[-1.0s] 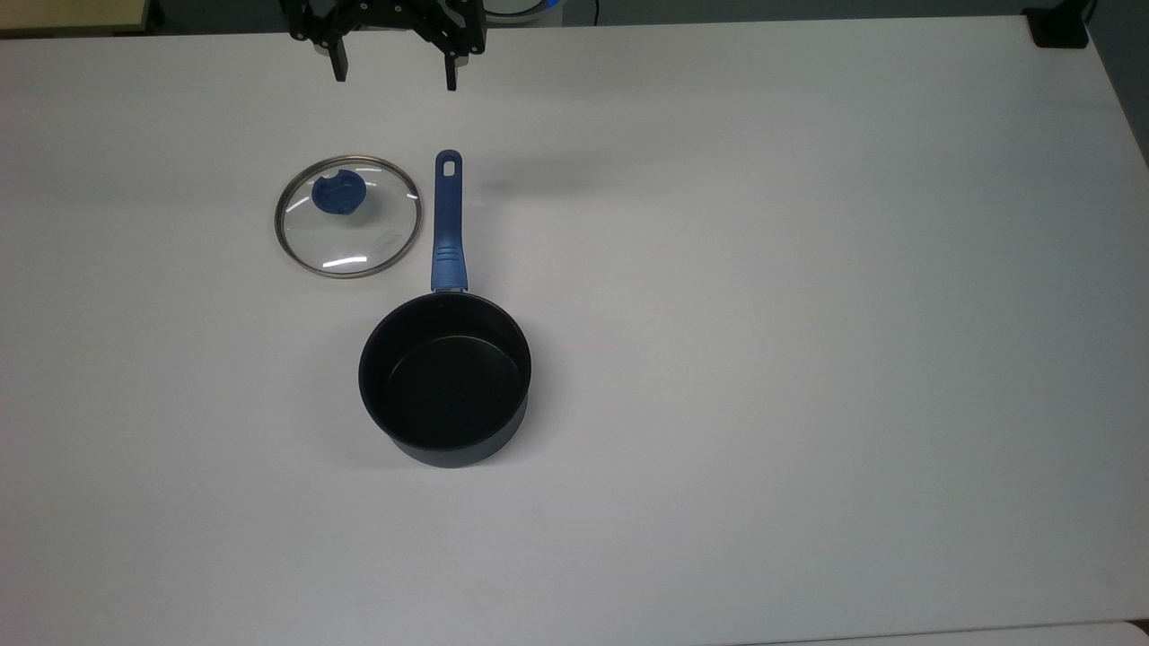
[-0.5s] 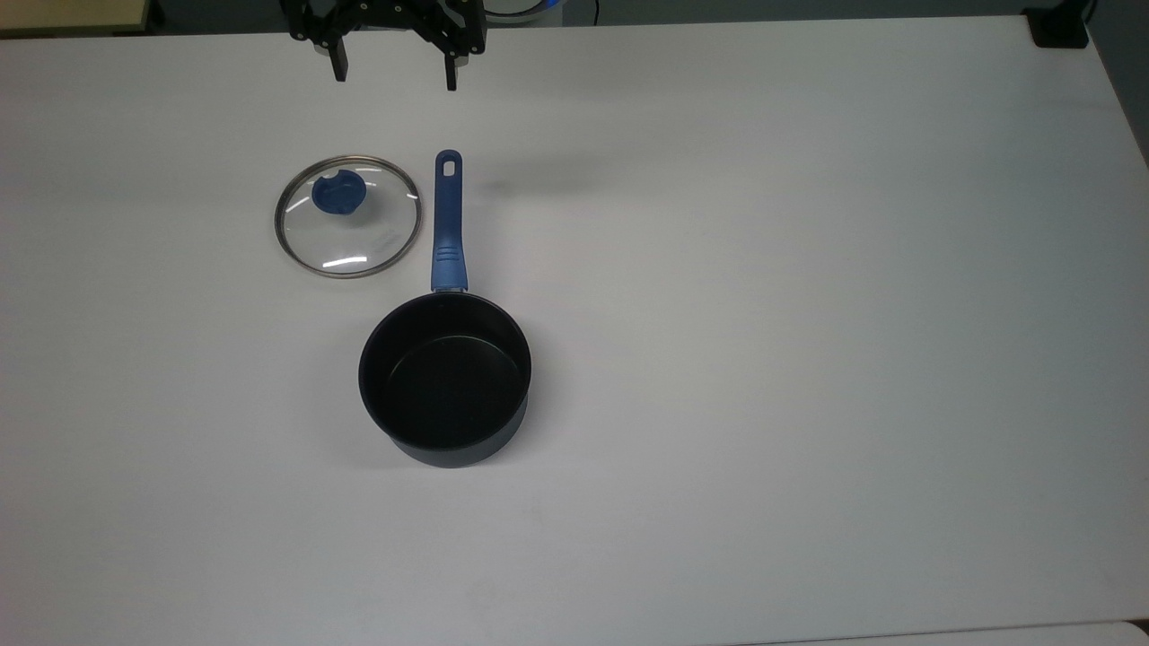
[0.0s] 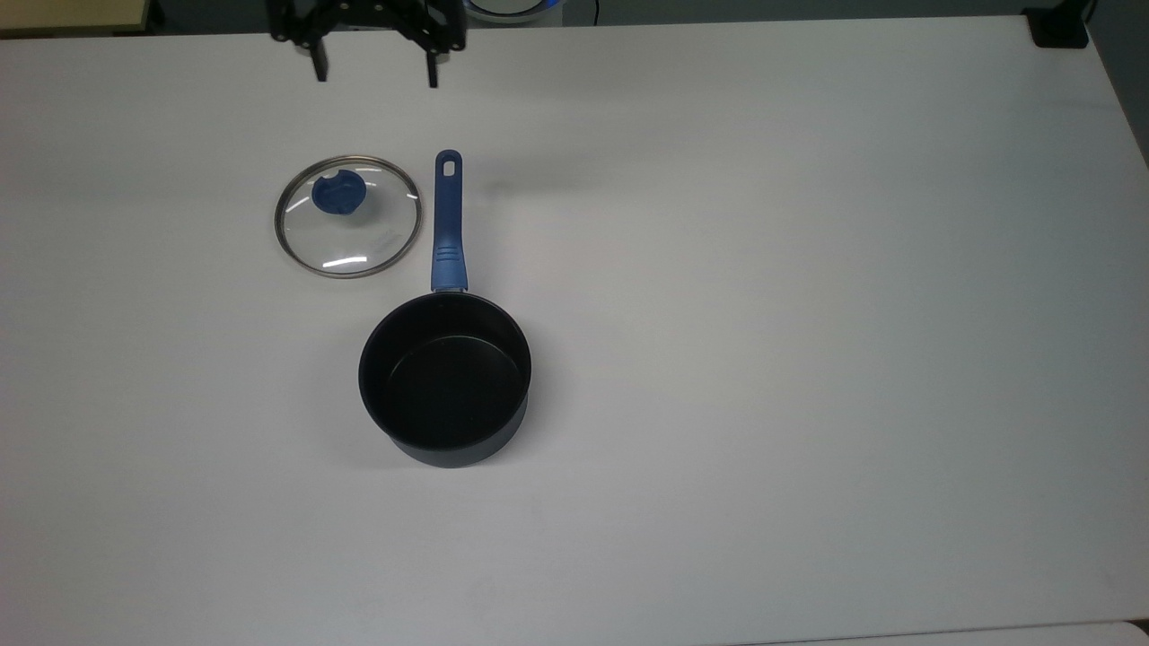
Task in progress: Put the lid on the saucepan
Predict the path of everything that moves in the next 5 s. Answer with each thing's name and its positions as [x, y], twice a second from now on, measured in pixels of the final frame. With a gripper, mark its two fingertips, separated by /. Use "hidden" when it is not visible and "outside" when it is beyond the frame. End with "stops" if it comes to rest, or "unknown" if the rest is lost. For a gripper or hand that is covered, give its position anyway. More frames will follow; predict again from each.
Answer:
glass lid with blue knob: [347, 214] [347, 214] [347, 214] [347, 214] [351, 216] [297, 191] [330, 241] [404, 317] [442, 361] [449, 367] [452, 362]
gripper: [328, 75]/[429, 79] [222, 99]/[314, 90] [264, 168]/[342, 157] [293, 190]/[368, 178] [323, 205]/[376, 196] [258, 176]/[319, 168] [321, 252]/[386, 257] [377, 312]/[437, 329] [407, 338]/[466, 356] [417, 338]/[477, 357] [395, 321]/[482, 347]

